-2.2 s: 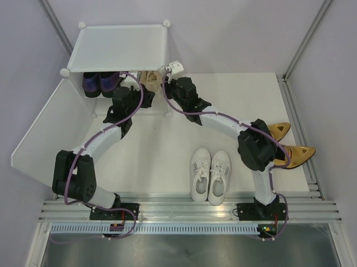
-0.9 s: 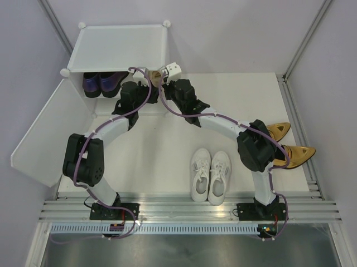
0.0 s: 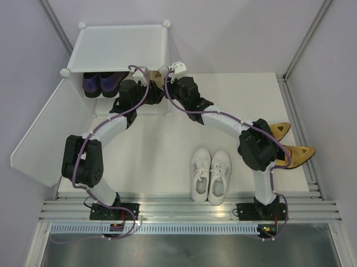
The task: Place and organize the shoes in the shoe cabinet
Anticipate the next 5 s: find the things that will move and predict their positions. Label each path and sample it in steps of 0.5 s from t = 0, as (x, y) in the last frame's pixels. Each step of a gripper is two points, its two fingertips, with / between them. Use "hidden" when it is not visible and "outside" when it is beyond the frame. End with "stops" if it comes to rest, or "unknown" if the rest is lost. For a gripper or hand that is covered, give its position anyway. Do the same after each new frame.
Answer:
gold loafer: (264, 138) (264, 138) (264, 138) (264, 138) (264, 138) (264, 138) (264, 138) (264, 138) (263, 137) (252, 131) (224, 122)
robot's left gripper: (157, 91)/(165, 92) (146, 89)/(159, 90) (122, 102)/(142, 107) (118, 111)/(139, 114) (117, 111)/(137, 113) (117, 111)/(138, 113) (118, 111)/(138, 113) (121, 111)/(141, 115) stops
robot's right gripper: (164, 86)/(170, 83) (169, 91)/(182, 86) (190, 115)/(203, 111) (203, 139)/(214, 136) (194, 161)/(205, 158) (196, 166)/(207, 162) (217, 139)/(233, 141) (244, 127)/(260, 135) (241, 136)/(247, 139) (237, 137)/(237, 137) (211, 126)/(211, 126)

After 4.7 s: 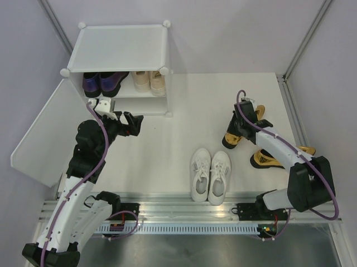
gold loafer: (244, 127) (207, 129) (171, 142) (161, 146) (161, 146) (161, 146) (161, 146) (161, 146) (161, 146) (154, 143) (140, 136)
robot's left gripper: (122, 111)/(142, 115) (123, 112)/(142, 116) (122, 112)/(141, 115) (122, 112)/(141, 115) (130, 114)/(149, 119) (148, 132)/(164, 137) (154, 151)/(170, 155) (156, 152)/(171, 157) (164, 158)/(164, 158) (157, 153)/(157, 153) (142, 146)/(142, 146)
robot's right gripper: (229, 130)/(229, 130) (190, 132)/(190, 132) (151, 153)/(155, 152) (155, 148)/(162, 148) (196, 130)/(210, 131) (211, 135)/(229, 138) (217, 134)/(234, 137) (216, 135)/(233, 138) stops

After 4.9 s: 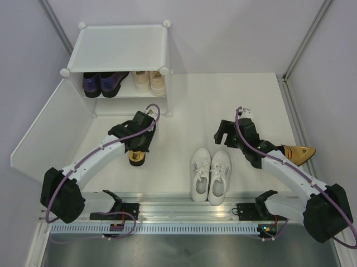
gold loafer: (143, 138) (123, 124) (113, 113) (110, 109) stops
robot's left gripper: (145, 147)/(145, 147) (126, 132)/(126, 132) (117, 121)/(117, 121) (112, 116)/(112, 116) (108, 110)/(112, 111) (104, 109)/(113, 112) (102, 113)/(116, 115) (94, 125)/(111, 122) (99, 127)/(112, 124) (105, 124)/(105, 124) (99, 123)/(109, 120)

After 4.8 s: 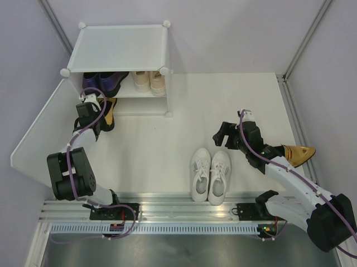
gold loafer: (109, 107) (108, 107) (108, 106) (108, 106) (108, 106) (108, 106) (108, 105) (108, 104) (107, 103) (107, 101) (106, 99)
robot's left gripper: (104, 122)/(105, 122) (95, 121)/(105, 118) (99, 120)/(103, 119) (99, 121)/(106, 120) (94, 122)/(108, 118) (93, 120)/(107, 116) (100, 116)/(100, 116) (101, 115)/(101, 115) (101, 114)/(101, 114) (100, 110)/(100, 109) (99, 106)/(99, 106)

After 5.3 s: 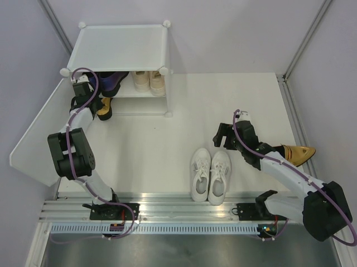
robot's left gripper: (99, 104)/(99, 104) (97, 103)/(98, 102) (93, 105)/(100, 102) (92, 109)/(104, 104) (98, 113)/(100, 112) (102, 117)/(103, 116) (102, 115)/(103, 115) (104, 116)/(104, 115) (104, 122)/(107, 120) (101, 126)/(107, 121) (96, 123)/(99, 116)

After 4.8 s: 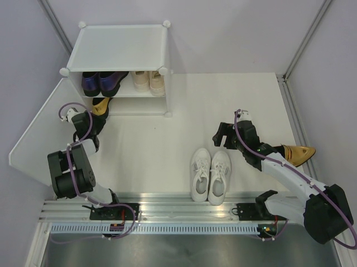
robot's left gripper: (98, 124)/(102, 117) (96, 122)/(100, 115) (97, 117)/(99, 113) (98, 113)/(99, 110) (99, 110)/(100, 107) (92, 116)/(94, 111) (94, 119)/(94, 115) (94, 119)/(93, 114) (94, 116)/(93, 112) (95, 111)/(95, 107) (98, 112)/(98, 107)

